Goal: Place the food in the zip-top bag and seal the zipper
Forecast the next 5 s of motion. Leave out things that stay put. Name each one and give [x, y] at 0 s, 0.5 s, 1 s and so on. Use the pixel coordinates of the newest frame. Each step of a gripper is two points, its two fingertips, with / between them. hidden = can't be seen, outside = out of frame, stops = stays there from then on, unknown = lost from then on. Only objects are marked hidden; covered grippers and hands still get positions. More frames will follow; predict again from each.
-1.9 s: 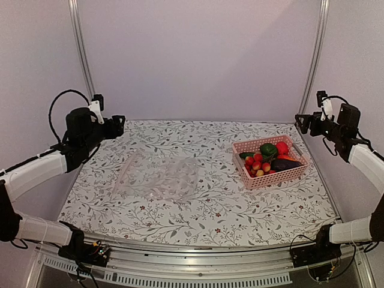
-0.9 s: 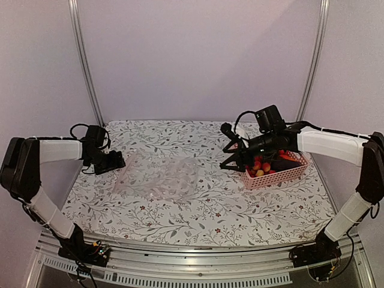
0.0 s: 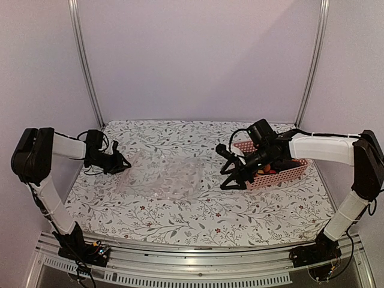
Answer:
clear zip-top bag: [161, 176] [165, 176] [166, 176] [177, 175] [174, 152] [161, 141] [180, 140] [186, 141] [189, 142] [193, 144] [197, 144]
robot's left gripper: [127, 168]/[130, 166] [129, 164]/[133, 161] [130, 171]/[137, 165] [141, 171]/[144, 168] [153, 168]/[153, 168] [160, 110]/[160, 110] [187, 155]/[187, 155] [195, 152]/[195, 152] [203, 152]/[203, 152] [205, 153]/[205, 153] [208, 155]/[209, 156]
robot's right gripper: [222, 187]/[222, 173] [222, 188]/[222, 174] [222, 188]/[222, 174] [222, 188]/[222, 174] [222, 188]/[223, 174] [216, 136]/[222, 126] [215, 132]/[223, 129] [217, 133]/[224, 133] [214, 133]/[220, 135] [213, 135]/[218, 137] [213, 138]/[217, 140]

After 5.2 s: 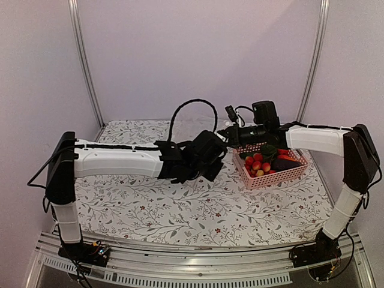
clear zip-top bag: [198, 144] [191, 146] [195, 141] [195, 140] [194, 139] [188, 138] [181, 139] [183, 139] [186, 140] [186, 143] [179, 139]
robot's left gripper: [210, 159]/[214, 161] [197, 142]/[211, 148] [200, 146]/[211, 151] [194, 142]/[194, 142] [190, 135]/[190, 135] [184, 127]/[184, 127] [185, 135]/[185, 135] [184, 128]/[184, 128] [188, 129]/[188, 129] [184, 129]/[184, 129] [177, 125]/[177, 125]
robot's right gripper: [214, 140]/[215, 140] [215, 139]/[215, 139] [216, 138]/[216, 138] [218, 142]/[218, 142] [223, 143]/[223, 143] [223, 138]/[229, 137] [222, 138]/[222, 128] [198, 165]/[197, 151] [190, 155]/[190, 139] [185, 168]/[185, 168] [189, 169]/[188, 154]

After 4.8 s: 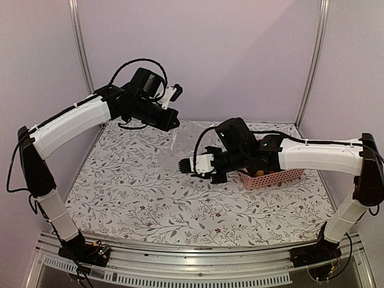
clear zip-top bag: [186, 146] [164, 126] [156, 130] [160, 133] [163, 134] [164, 135] [165, 137] [166, 139] [167, 140] [168, 143] [167, 144]
pink plastic basket: [270, 161] [270, 161] [270, 161] [269, 161] [249, 155] [260, 171] stops
round green vegetable: hidden [268, 150] [268, 150] [268, 150] hidden [248, 163] stops
red apple: hidden [281, 148] [281, 148] [280, 148] [247, 135] [254, 151] [253, 152] [252, 154] stops
green cucumber: hidden [250, 155] [250, 155] [250, 155] [236, 157] [245, 176] [248, 178] stops
dark purple eggplant: hidden [286, 164] [286, 164] [285, 164] [267, 148] [276, 164] stops
long orange-red pepper: hidden [286, 158] [286, 158] [286, 158] hidden [266, 157] [266, 159] stops
bunch of small red-yellow fruit: [258, 166] [258, 166] [258, 166] [258, 166] [255, 163] [267, 183] stops
robot's left gripper: [177, 125]/[177, 125] [156, 115]/[156, 115] [156, 123]/[156, 123] [158, 125]/[158, 125] [160, 126]/[160, 126] [160, 126]/[160, 126] [161, 128]/[161, 128] [163, 129]/[163, 130] [164, 130]/[165, 131] [165, 133]/[166, 133] [167, 135]/[167, 135]
robot's right gripper: [192, 176]/[191, 168] [215, 126]/[217, 110] [238, 152]/[244, 145] [234, 157]/[241, 152] [234, 168]/[235, 166] [249, 190]/[249, 188] [252, 174]/[252, 164] [254, 159]/[261, 151] [250, 166]/[259, 157] [245, 169]/[256, 160] [246, 165]/[254, 158]

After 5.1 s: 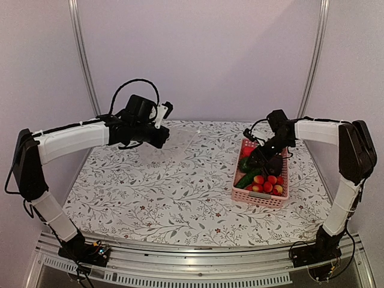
clear zip-top bag: [167, 144] [171, 141] [175, 141] [177, 141] [177, 141] [180, 140] [185, 140] [188, 141] [179, 141] [182, 136] [183, 137]
round green vegetable: [246, 164] [246, 165] [246, 165] [247, 157] [249, 138] [230, 121] [212, 113] [208, 115] [206, 127] [200, 140] [175, 153]
robot's left gripper: [167, 136]/[168, 136] [180, 116]/[181, 116] [187, 129]/[187, 129] [187, 131]/[187, 131] [188, 130]/[188, 130] [191, 121]/[191, 121] [196, 117]/[196, 117] [196, 111]/[196, 111] [196, 110]/[196, 110] [193, 112]/[193, 112] [188, 115]/[188, 115]
robot's right gripper: [248, 163]/[256, 157] [250, 156]/[260, 146] [245, 169]/[255, 159] [241, 170]/[249, 161] [248, 153]/[256, 144] [224, 128]/[228, 114] [206, 121]/[210, 108] [202, 123]/[207, 111] [199, 135]/[206, 124] [199, 131]/[209, 116] [212, 143]/[217, 126]

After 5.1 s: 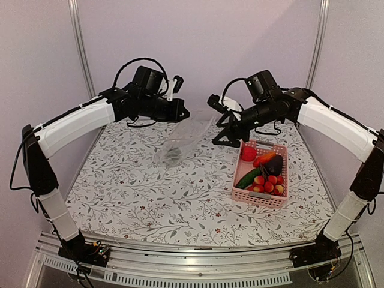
clear zip-top bag: [184, 137] [181, 141] [177, 145] [173, 150] [177, 152] [167, 139] [157, 131] [151, 127] [161, 137] stops
round green vegetable: [172, 155] [168, 156] [169, 159] [166, 165] [172, 173] [166, 168] [159, 162] [152, 157] [156, 161] stops
robot's left gripper: [188, 115]/[188, 115] [186, 116]/[186, 116] [183, 119]/[183, 119] [177, 124]/[177, 124] [172, 119]/[172, 119] [156, 108]/[156, 108] [154, 109]/[154, 109] [129, 95]/[129, 95] [154, 113]/[154, 113] [157, 115]/[157, 115] [158, 117]/[158, 117]
robot's right gripper: [213, 143]/[218, 126] [204, 144]/[204, 125] [190, 154]/[188, 140] [189, 155]/[189, 154] [196, 164]/[195, 161] [211, 125]/[210, 109] [251, 118]/[255, 111] [256, 140]/[262, 134] [255, 142]/[261, 135] stops

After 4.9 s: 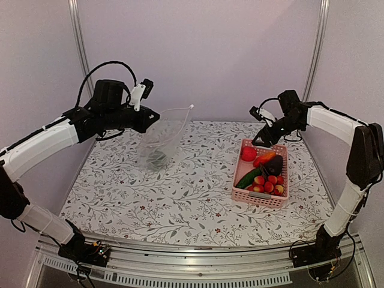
red apple: [248, 154] [248, 154] [248, 154] [248, 154] [248, 154] [249, 151] [251, 145] [229, 121] [187, 119] [170, 145] [157, 159]
robot's left gripper: [158, 117]/[158, 117] [158, 118]/[158, 118] [159, 120]/[159, 120] [161, 124]/[161, 124] [160, 125]/[160, 125] [160, 125]/[160, 125] [160, 125]/[160, 125] [162, 127]/[162, 127] [165, 128]/[165, 128] [164, 125]/[164, 125] [161, 122]/[161, 122]
robot's right gripper: [253, 143]/[260, 136] [254, 143]/[261, 135] [256, 138]/[263, 129] [252, 146]/[261, 137] [249, 151]/[257, 143] [245, 160]/[253, 152] [249, 155]/[256, 148] [230, 129]/[236, 119] [187, 124]/[189, 112] [176, 141]/[181, 124] [186, 141]/[192, 120]

